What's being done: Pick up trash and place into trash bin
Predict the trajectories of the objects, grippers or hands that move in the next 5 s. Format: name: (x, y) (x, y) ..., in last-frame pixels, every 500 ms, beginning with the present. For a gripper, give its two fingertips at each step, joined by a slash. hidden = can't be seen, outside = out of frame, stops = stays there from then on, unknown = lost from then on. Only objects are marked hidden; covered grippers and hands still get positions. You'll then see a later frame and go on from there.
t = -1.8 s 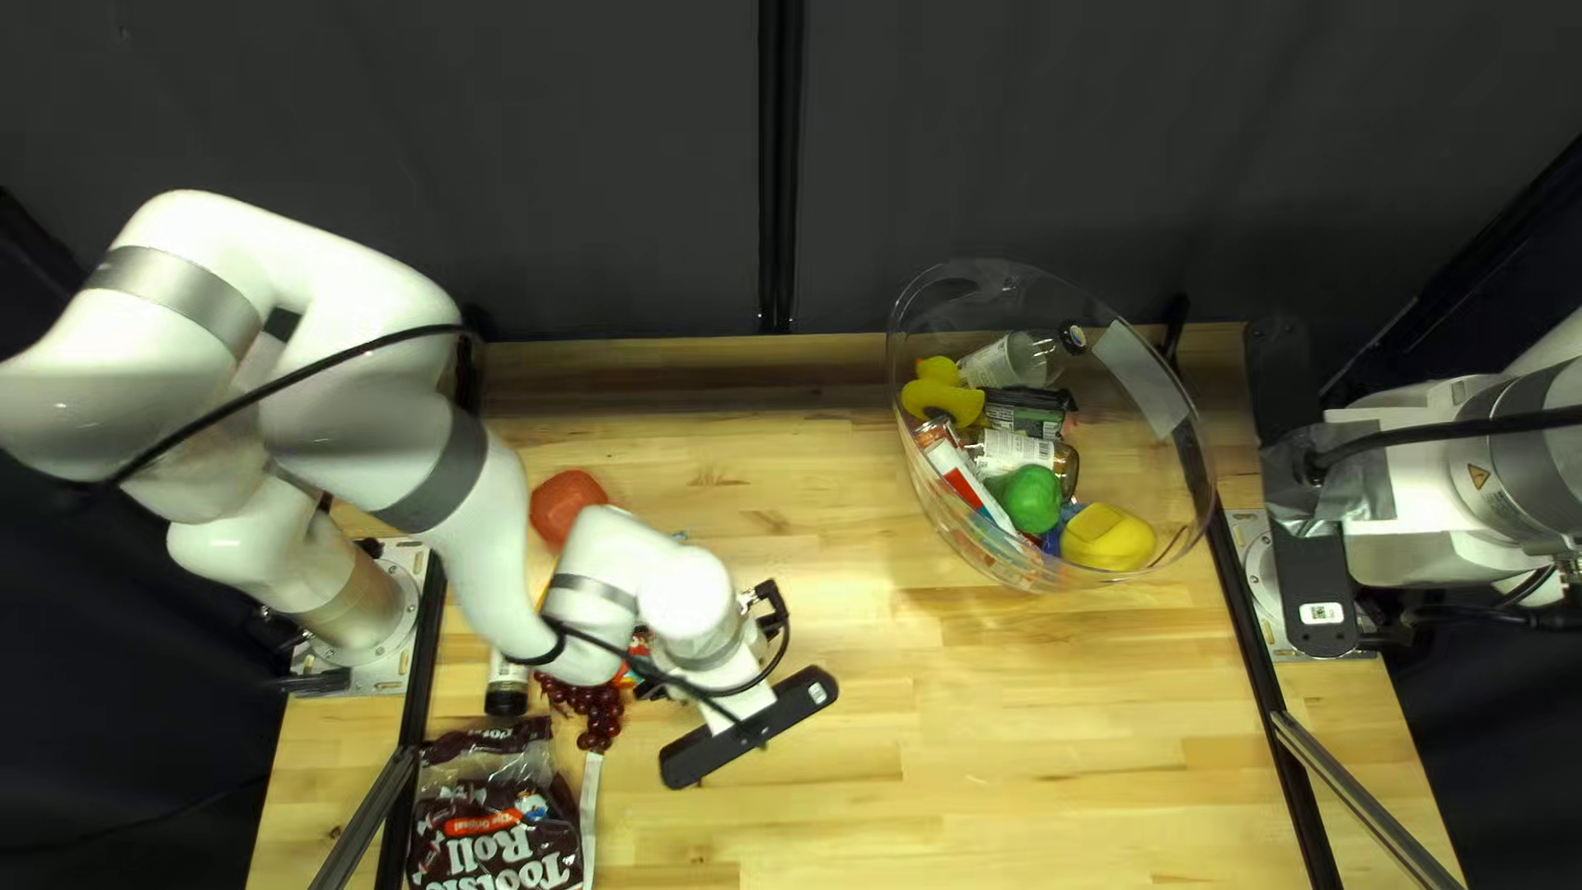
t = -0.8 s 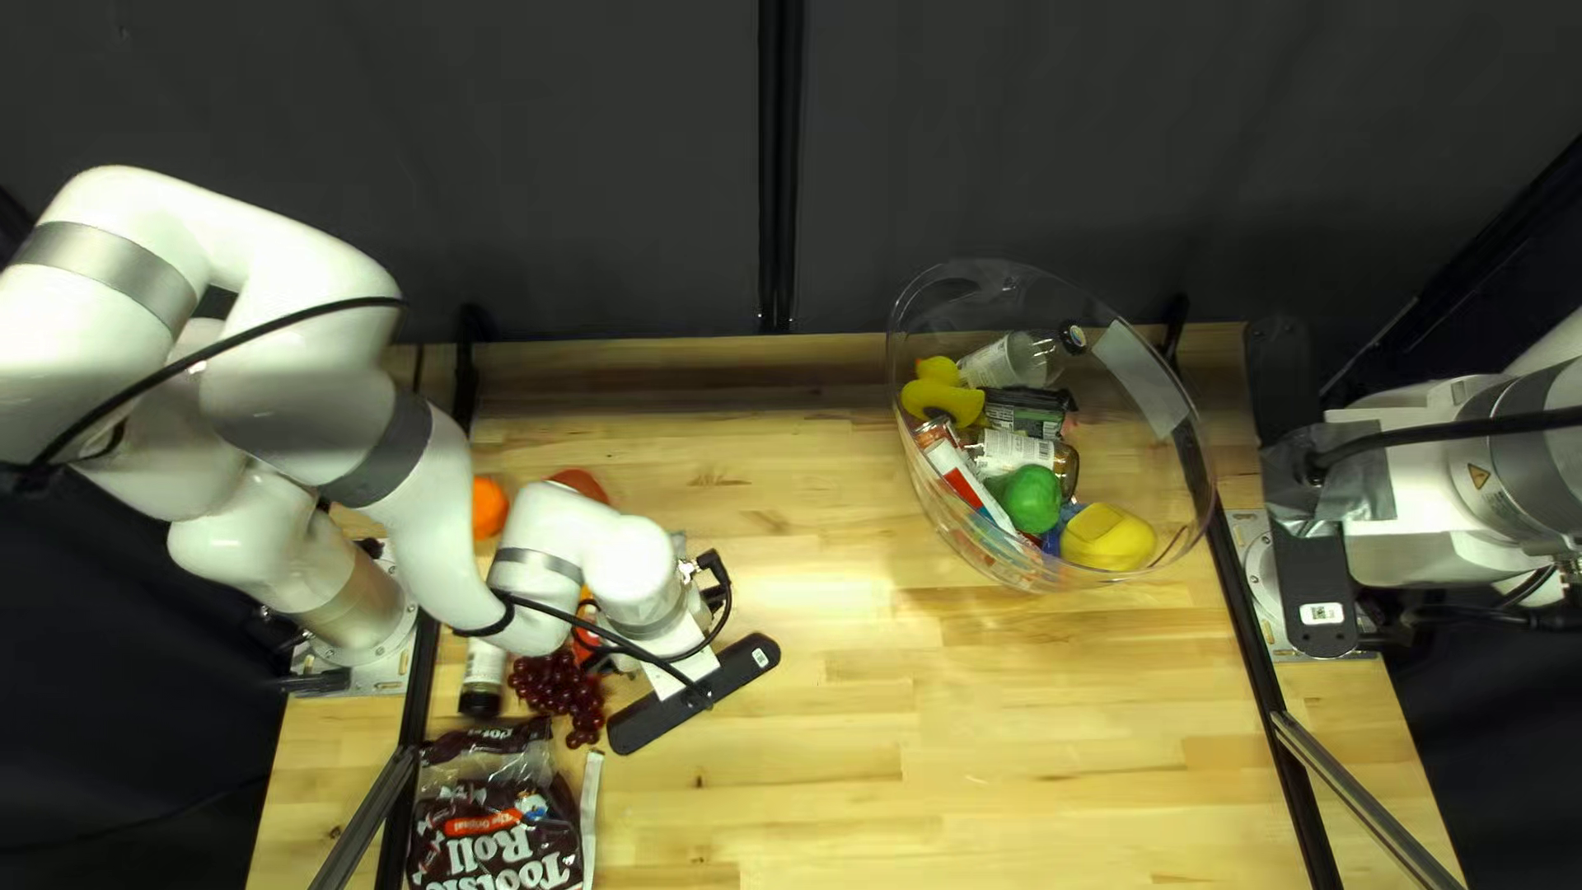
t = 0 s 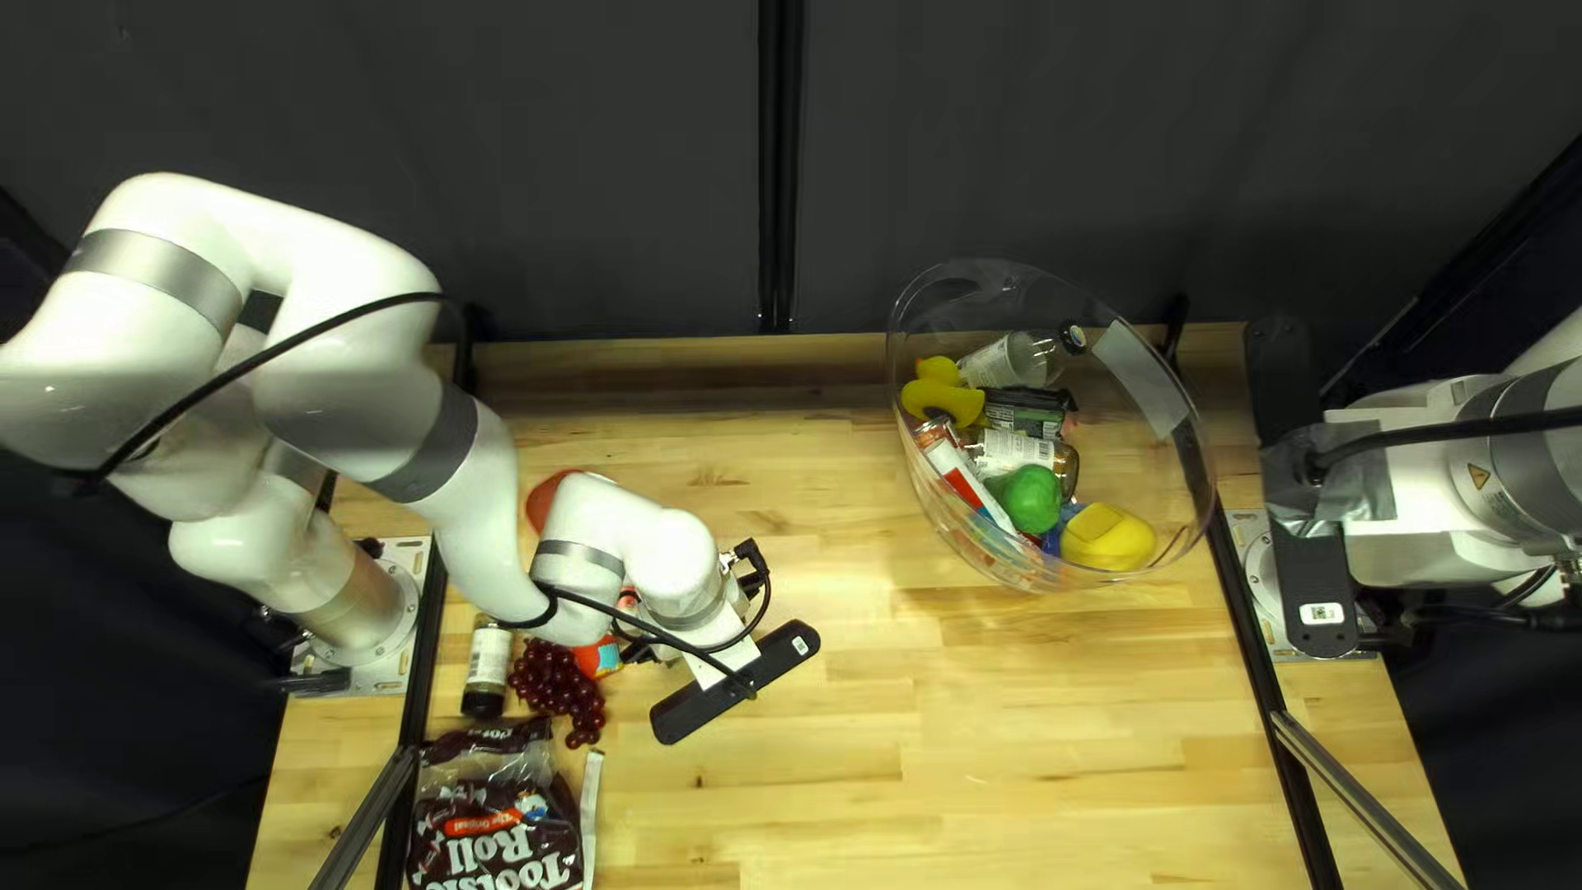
left gripper: (648, 625)/(737, 571) (652, 616)/(723, 574) (660, 616)/(719, 581) (720, 592)/(777, 561) (838, 522)/(898, 498) (949, 456)/(1012, 439) (886, 486)/(972, 467) (824, 516)/(932, 494) (745, 573)/(861, 553) (664, 603)/(774, 581) (619, 593)/(719, 560)

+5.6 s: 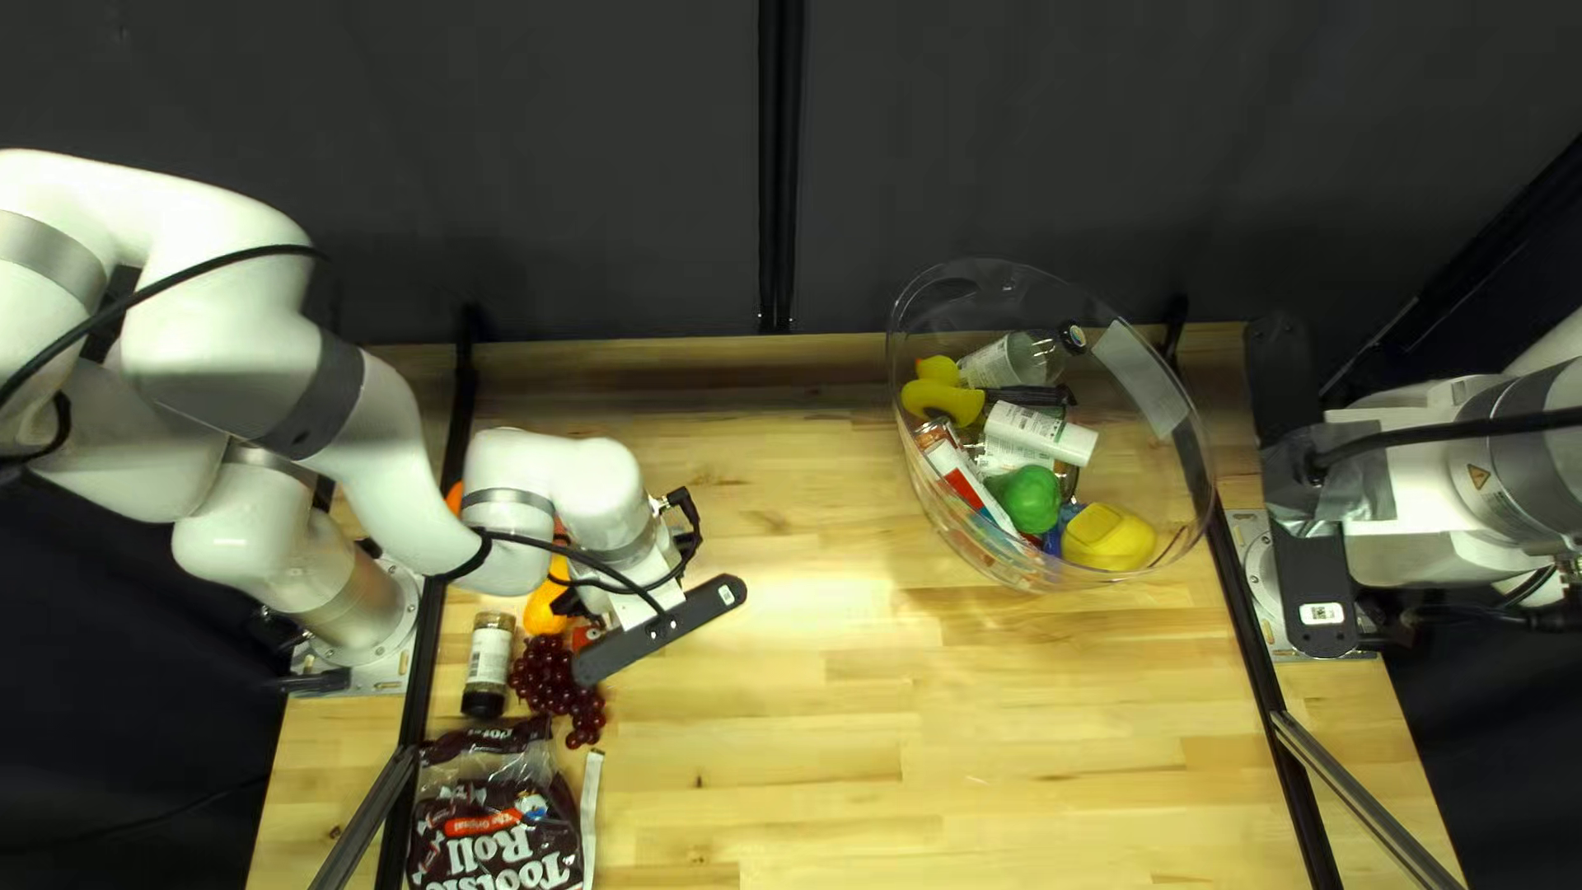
left gripper: (591, 588)/(677, 536) (600, 585)/(668, 544) (635, 570)/(684, 540) (756, 513)/(803, 485) (916, 432)/(969, 408) (955, 434)/(1028, 404) (853, 524)/(962, 480) (694, 605)/(800, 578) (611, 584)/(715, 574) (558, 574)/(660, 567) (519, 567)/(618, 561)

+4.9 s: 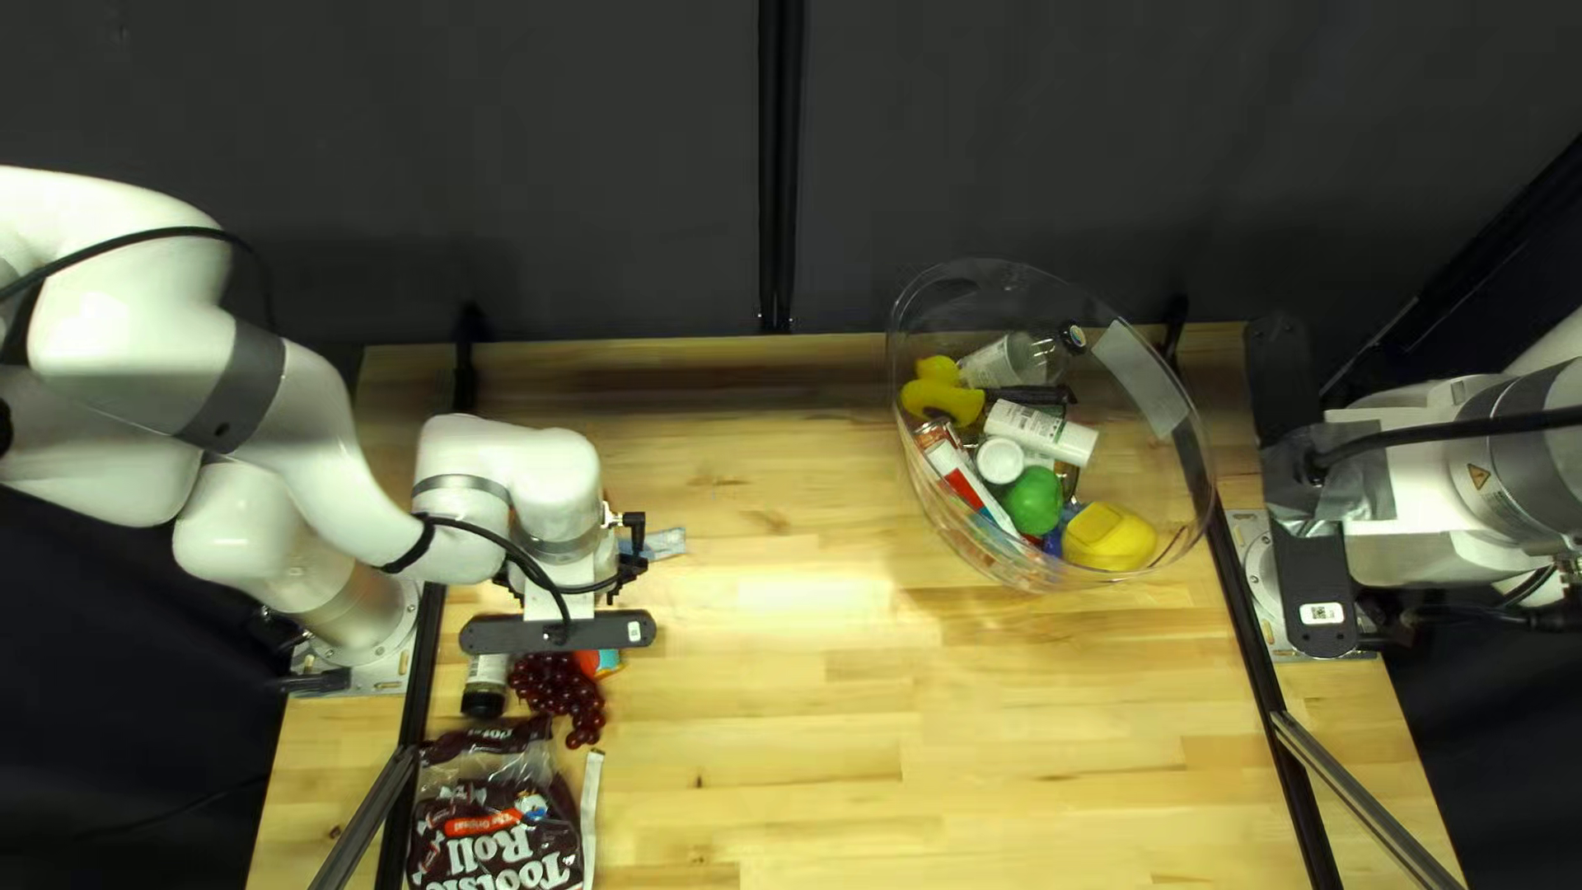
yellow-orange mango: hidden hidden hidden (828, 576) hidden hidden (1016, 408) (1032, 392) stops
left gripper: (522, 569)/(623, 561) (531, 566)/(604, 561) (566, 571)/(620, 564) (726, 576)/(778, 559) (874, 507)/(924, 479) (982, 414)/(1027, 379) (993, 410)/(1041, 373) (956, 453)/(1047, 373) (837, 529)/(922, 436) (699, 592)/(761, 495) (612, 576)/(646, 469)

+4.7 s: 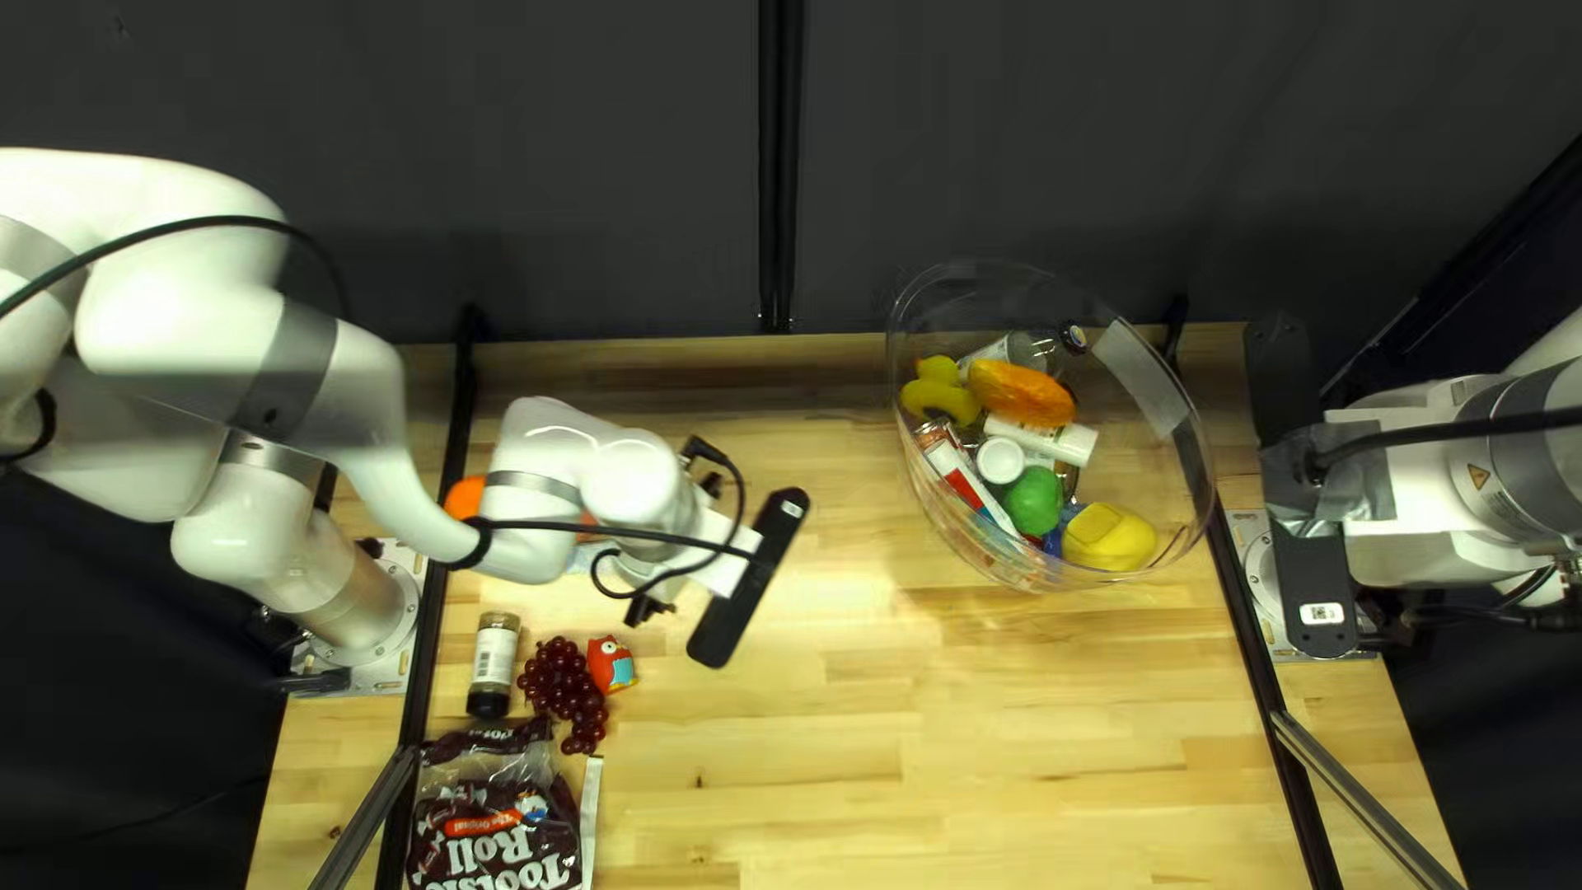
small red bowl: (566, 507) (566, 507) hidden hidden (623, 497) (748, 485) (922, 414) (1043, 387) (1083, 423) (1089, 454) (1093, 475)
left gripper: (648, 588)/(700, 487) (594, 572)/(620, 464) (567, 573)/(579, 479) (560, 541)/(566, 506) (602, 532)/(607, 514) (729, 520)/(737, 503) (896, 449)/(907, 433) (1007, 418)/(1024, 400) (980, 466)/(1018, 428) (881, 526)/(952, 454) (800, 571)/(886, 475)

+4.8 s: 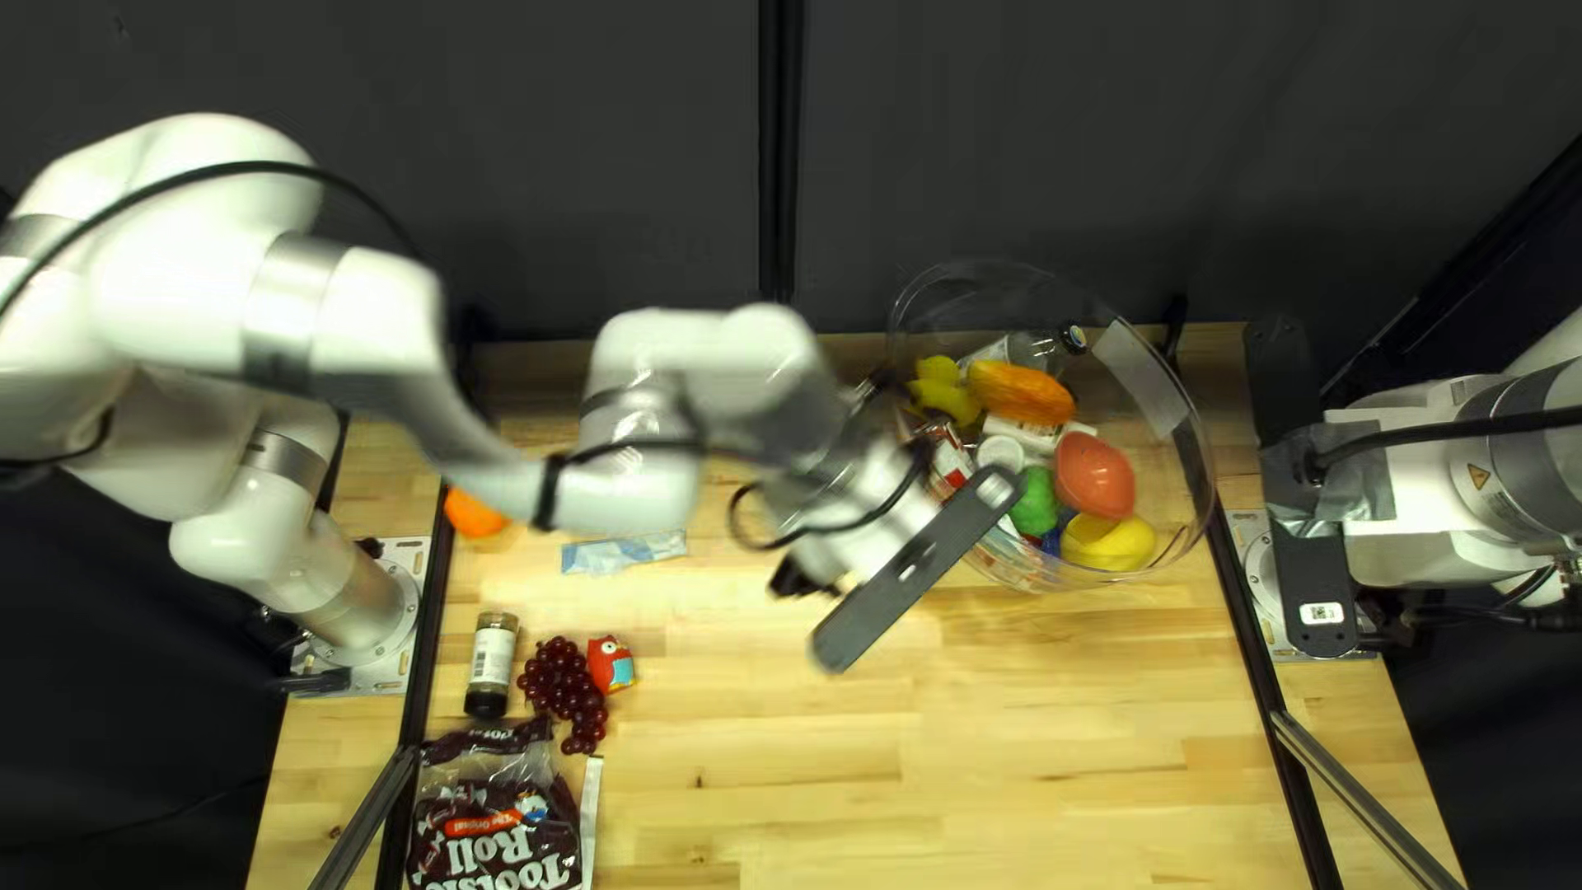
left gripper: (813, 566)/(907, 472) (771, 582)/(842, 480) (729, 599)/(777, 488) (686, 615)/(712, 497) (675, 605)/(683, 492) (666, 595)/(656, 487) (658, 584)/(638, 488) (654, 574)/(636, 498) (651, 562)/(639, 512) (655, 537)/(651, 520) (720, 501)/(721, 485)

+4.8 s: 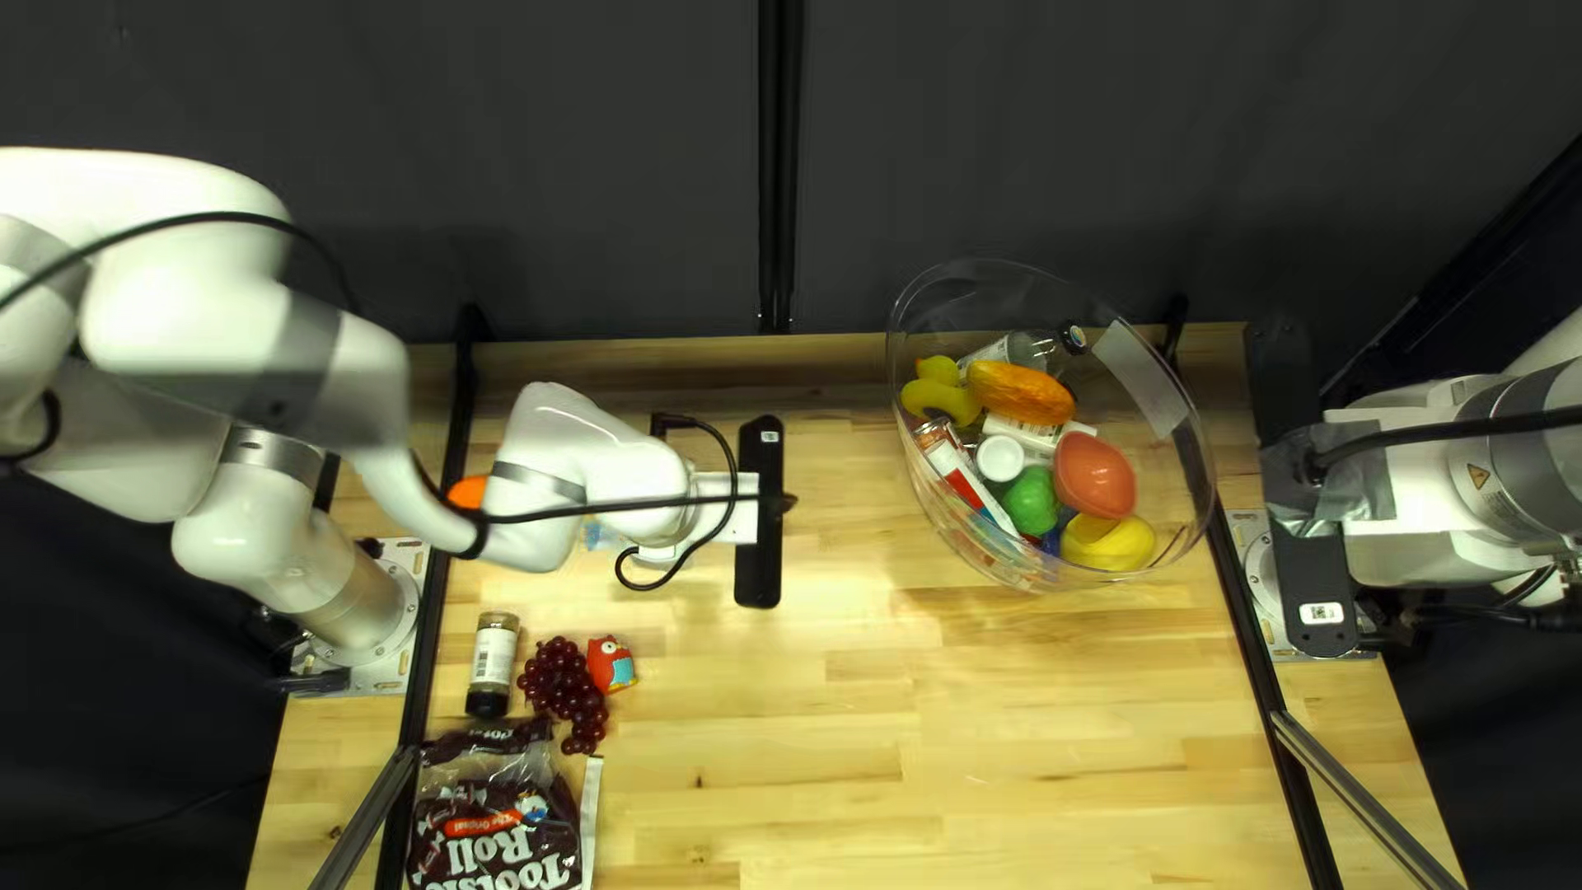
light blue wrapper: (638, 524) hidden hidden hidden (962, 447) stops
left gripper: (667, 527)/(665, 509) (798, 463)/(804, 447) (900, 416)/(919, 397) (911, 418)/(960, 383) (922, 420)/(1001, 368) (784, 494)/(876, 417) (685, 555)/(745, 462) (615, 569)/(642, 460) (556, 564)/(566, 455) (540, 562)/(540, 458) (524, 559)/(515, 461)

